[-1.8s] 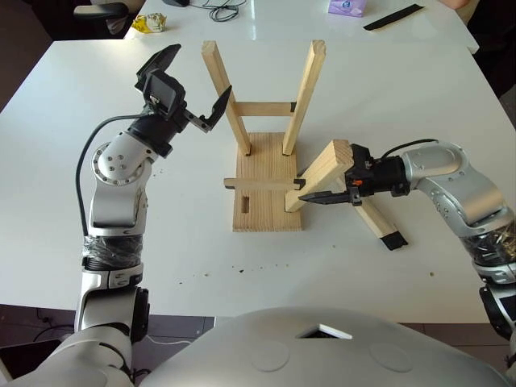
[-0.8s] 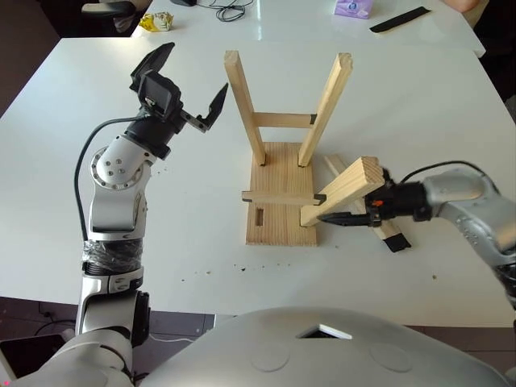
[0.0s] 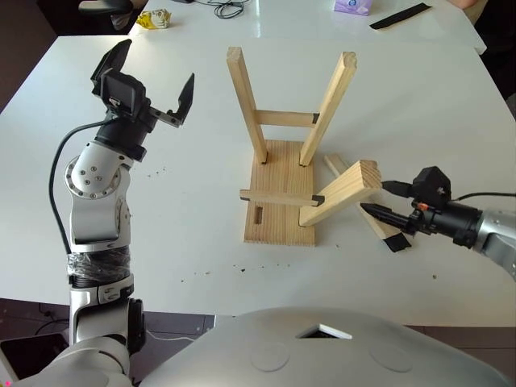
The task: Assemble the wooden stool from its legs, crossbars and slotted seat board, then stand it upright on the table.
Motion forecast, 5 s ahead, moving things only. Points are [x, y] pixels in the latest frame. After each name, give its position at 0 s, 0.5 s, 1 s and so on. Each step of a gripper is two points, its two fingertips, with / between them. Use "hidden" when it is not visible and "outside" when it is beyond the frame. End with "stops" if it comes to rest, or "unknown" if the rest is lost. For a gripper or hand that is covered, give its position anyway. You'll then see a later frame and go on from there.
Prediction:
wooden leg with black tip: [364, 202] [364, 202] [363, 201] [394, 112] hidden hidden [355, 10] [350, 16] [349, 26] [345, 19] [318, 5]
left gripper: [131, 39]/[193, 73] [123, 39]/[187, 70] [114, 33]/[179, 59] outside outside [306, 0]/[324, 0] [332, 0]/[345, 0] [346, 0]/[357, 1] [353, 0]/[368, 4] [345, 0]/[360, 3] [333, 0]/[348, 0]
right gripper: [360, 204]/[381, 185] [364, 214]/[386, 200] [368, 221]/[388, 211] [396, 157]/[420, 147] [409, 47]/[435, 42] [405, 19]/[427, 3] [385, 47]/[399, 17] [375, 68]/[382, 30] [375, 80]/[380, 40] [370, 100]/[365, 62] [376, 125]/[366, 93]

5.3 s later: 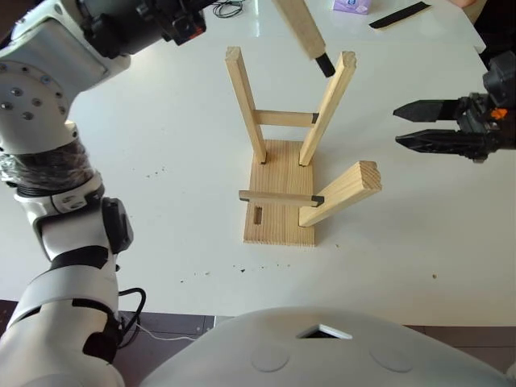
partly assembled wooden stool: [295, 164] [295, 164] [295, 164] [296, 164] [298, 164] [299, 163] [298, 164] [301, 168] [310, 181] [312, 188] [314, 188]
wooden leg with black tip: [287, 0] [195, 42] [181, 123] [199, 178] [218, 202] [217, 203] [211, 203] [213, 203] [221, 201] [225, 205] [227, 206]
left gripper: outside [214, 33]/[221, 51] [209, 116]/[216, 144] [226, 169]/[232, 197] [241, 192]/[248, 218] [243, 191]/[248, 217] [239, 193]/[242, 219] [242, 194]/[243, 220] [248, 197]/[246, 223] [253, 203]/[248, 229] [256, 203]/[251, 228]
right gripper: [395, 139]/[393, 113] [402, 197]/[402, 169] [406, 225]/[404, 196] [410, 230]/[404, 199] [413, 228]/[404, 197] [410, 235]/[399, 202] [401, 239]/[393, 206] [393, 243]/[385, 208] [380, 246]/[373, 209] [366, 249]/[361, 211] [357, 262]/[355, 224]

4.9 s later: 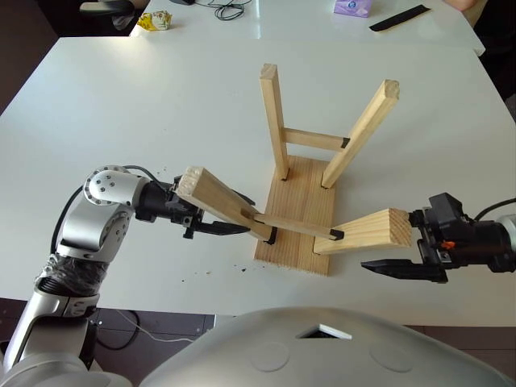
partly assembled wooden stool: [314, 189] [313, 182] [313, 180] [314, 179] [309, 174] [307, 173] [311, 173] [317, 172] [320, 172] [323, 173] [328, 175]
wooden leg with black tip: [227, 206] [227, 202] [230, 199] [232, 195] [230, 189] [228, 186] [232, 187] [238, 188] [243, 187] [247, 187] [252, 190]
left gripper: [256, 203]/[251, 229] [256, 200]/[252, 225] [257, 197]/[253, 221] [258, 193]/[254, 218] [255, 188]/[250, 212] [253, 186]/[248, 210] [257, 186]/[253, 210] [263, 187]/[258, 210] [267, 186]/[262, 210] [270, 186]/[265, 210] [276, 189]/[271, 214]
right gripper: [360, 264]/[357, 225] [345, 256]/[347, 219] [340, 247]/[344, 217] [334, 237]/[342, 214] [328, 231]/[337, 209] [324, 227]/[334, 206] [320, 229]/[327, 203] [327, 245]/[333, 208] [330, 248]/[337, 209] [330, 246]/[338, 208] [351, 224]/[355, 188]

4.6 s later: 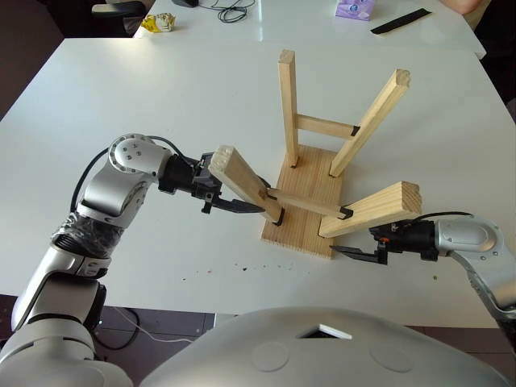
partly assembled wooden stool: [324, 173] [329, 176] [334, 178] [338, 180] [341, 181] [343, 182] [349, 187] [352, 190] [354, 192] [356, 194] [359, 196]
wooden leg with black tip: [248, 187] [254, 191] [260, 195] [265, 198] [268, 199] [270, 200] [275, 203] [277, 205] [278, 205] [280, 206] [282, 207]
left gripper: [271, 186]/[266, 210] [277, 190]/[272, 214] [282, 194]/[279, 218] [288, 197]/[284, 222] [290, 198]/[286, 223] [292, 198]/[288, 224] [296, 202]/[292, 227] [299, 204]/[294, 229] [300, 205]/[295, 230] [302, 206]/[297, 231] [305, 207]/[298, 232]
right gripper: [330, 246]/[339, 208] [356, 219]/[358, 183] [382, 192]/[378, 158] [395, 173]/[387, 143] [358, 190]/[349, 171] [321, 206]/[311, 198] [314, 213]/[305, 207] [322, 218]/[313, 213] [318, 225]/[311, 221] [316, 226]/[309, 222] [319, 223]/[310, 218]

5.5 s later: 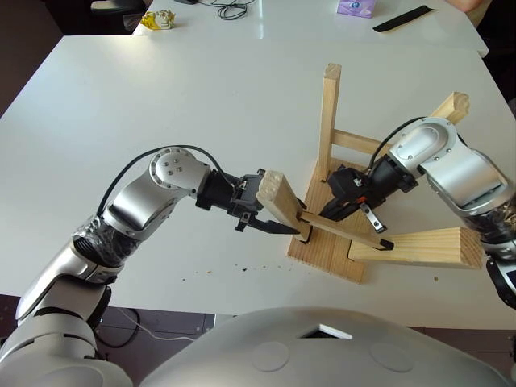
partly assembled wooden stool: [360, 197] [361, 196] [359, 194] [357, 193] [354, 191] [350, 187] [346, 182] [341, 178] [337, 176] [334, 174] [331, 172]
wooden leg with black tip: [285, 207] [285, 208] [284, 207] [283, 207] [283, 205] [281, 201] [278, 196] [275, 191] [271, 187] [268, 183] [264, 180]
left gripper: [306, 208]/[301, 233] [307, 208]/[302, 233] [305, 207]/[301, 232] [304, 205]/[300, 230] [303, 204]/[299, 229] [300, 200]/[298, 225] [297, 195]/[295, 220] [293, 190]/[291, 214] [290, 187]/[287, 210] [286, 183]/[283, 206] [282, 180]/[279, 203]
right gripper: [323, 224]/[314, 219] [343, 156]/[339, 152] [364, 204]/[364, 194] [386, 252]/[390, 236] [374, 264]/[385, 235] [357, 257]/[373, 216] [354, 247]/[369, 211] [353, 237]/[365, 211] [350, 233]/[361, 209] [346, 231]/[357, 208] [342, 229]/[353, 206]

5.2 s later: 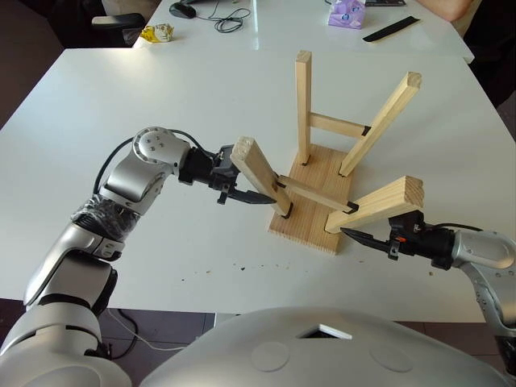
partly assembled wooden stool: [330, 172] [331, 170] [335, 168] [339, 168] [344, 165] [346, 165] [348, 166] [351, 167] [352, 164] [348, 158] [346, 154]
wooden leg with black tip: [263, 178] [264, 179] [268, 180] [271, 180] [275, 178] [277, 175] [282, 175] [287, 176] stops
left gripper: [281, 178]/[277, 202] [282, 178]/[280, 202] [285, 178]/[284, 202] [288, 178]/[287, 202] [292, 176]/[291, 200] [295, 174]/[293, 199] [299, 175]/[296, 200] [304, 177]/[300, 201] [307, 179]/[305, 202] stops
right gripper: [340, 228]/[352, 206] [362, 239]/[368, 209] [384, 186]/[389, 149] [336, 153]/[334, 113] [308, 170]/[298, 132] [302, 176]/[292, 139] [302, 179]/[291, 143] [305, 163]/[299, 125] [318, 91]/[333, 39] [321, 100]/[355, 39] [322, 106]/[368, 39]

